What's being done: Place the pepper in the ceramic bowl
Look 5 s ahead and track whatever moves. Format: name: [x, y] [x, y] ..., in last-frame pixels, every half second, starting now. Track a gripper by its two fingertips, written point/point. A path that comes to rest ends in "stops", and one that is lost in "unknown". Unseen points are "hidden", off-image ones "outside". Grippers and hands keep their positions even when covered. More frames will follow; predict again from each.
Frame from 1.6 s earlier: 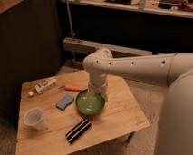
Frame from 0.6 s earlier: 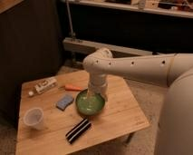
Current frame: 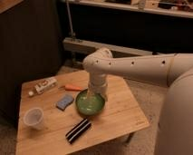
robot's right gripper: [88, 97]/[106, 99] [88, 97]/[106, 98] [92, 81]/[109, 81] [86, 71]/[102, 67] [86, 72]/[99, 66] [88, 68]/[99, 58] [82, 67]/[90, 54] [78, 73]/[83, 59] [76, 80]/[82, 68] [73, 86]/[79, 74] [69, 85]/[74, 72]

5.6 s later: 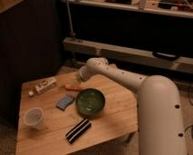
orange pepper: [72, 88] [72, 88] [72, 88] [72, 88] [72, 88] [73, 88] [73, 87] [71, 79] [75, 74] [87, 80] [92, 94]
robot's right gripper: [70, 87]/[75, 75] [68, 89]/[72, 77] [68, 91]/[72, 79] [69, 92]/[72, 80] [69, 93]/[72, 81] [69, 91]/[72, 83] [71, 88]/[71, 86] [69, 79]/[70, 78] [73, 71]/[73, 70] [86, 79]/[86, 78] [89, 98]/[93, 88]

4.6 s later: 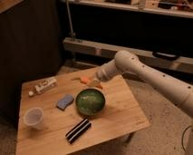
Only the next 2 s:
orange pepper: [90, 82] [92, 97] [91, 98] [90, 100] [90, 101]
robot's right gripper: [88, 82]/[89, 80] [89, 101]/[93, 89] [83, 108]/[90, 93] [81, 104]/[91, 89] [81, 102]/[93, 87]

